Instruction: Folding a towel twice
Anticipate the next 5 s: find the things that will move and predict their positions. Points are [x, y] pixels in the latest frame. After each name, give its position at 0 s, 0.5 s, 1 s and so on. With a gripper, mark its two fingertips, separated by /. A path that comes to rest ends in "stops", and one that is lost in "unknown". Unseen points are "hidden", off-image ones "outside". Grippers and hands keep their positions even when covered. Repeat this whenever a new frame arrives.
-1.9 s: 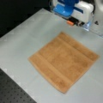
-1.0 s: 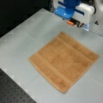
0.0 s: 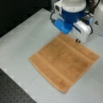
gripper: [66, 32]/[77, 42] [67, 40]/[76, 52] [66, 52]/[74, 65] [66, 59]/[74, 72] [66, 71]/[73, 85] [64, 77]/[68, 92] [65, 78]/[67, 94] [65, 79]/[68, 95] [64, 82]/[67, 98] [62, 83]/[65, 99] [63, 84]/[65, 99]

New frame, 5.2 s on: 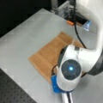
brown towel: [64, 61] [64, 61] [64, 61] [64, 61] [64, 61] [64, 61] [64, 60] [65, 58] [66, 56] [67, 55] [68, 54]
gripper: [63, 84]/[65, 99] [63, 84]/[65, 99] [63, 84]/[65, 99] [63, 86]/[66, 100] [65, 91]/[65, 95] [65, 91]/[66, 92] [68, 81]/[68, 82] [70, 75]/[70, 76] [76, 68]/[76, 68] [79, 63]/[79, 64] [82, 60]/[83, 60]

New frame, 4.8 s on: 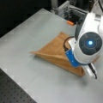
brown towel: [67, 55] [68, 54] [70, 53] [71, 52] [72, 52] [73, 52] [73, 51] [74, 51] [74, 51] [74, 51] [75, 50]
gripper: [81, 61]/[81, 62] [84, 58]/[85, 59] [88, 56]/[89, 57] [92, 54]/[92, 54] [95, 55]/[95, 55] [99, 57]/[100, 57] [99, 53]/[99, 54] [91, 50]/[92, 51] [89, 50]/[95, 56] [91, 48]/[100, 57] [94, 41]/[101, 51]

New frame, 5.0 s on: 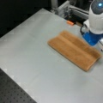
gripper: [94, 41]/[101, 51] [94, 41]/[101, 52] [92, 45]/[98, 56] [87, 50]/[94, 61] [85, 57]/[90, 70] [84, 64]/[89, 77] [85, 64]/[89, 76] [85, 63]/[89, 75] [85, 63]/[88, 75] [85, 63]/[88, 75] [86, 68]/[86, 70]

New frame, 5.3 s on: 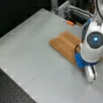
brown towel: [76, 51] [76, 48] [73, 45] [70, 43] [68, 40] [66, 38] [63, 38] [61, 39] [61, 40] [61, 40] [62, 41]
gripper: [86, 68]/[87, 69] [88, 58]/[89, 59] [81, 50]/[81, 51] [73, 43]/[74, 43] [69, 38]/[70, 39] [59, 33]/[60, 34] [53, 35]/[54, 35] [50, 38]/[51, 38] [51, 37]/[53, 38] [48, 36]/[57, 40] [49, 34]/[59, 39]

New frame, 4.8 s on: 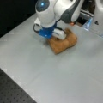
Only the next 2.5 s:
gripper: [48, 35]/[58, 39] [50, 32]/[60, 36] [51, 28]/[61, 34] [55, 26]/[65, 32] [59, 30]/[70, 36] [66, 35]/[78, 41]

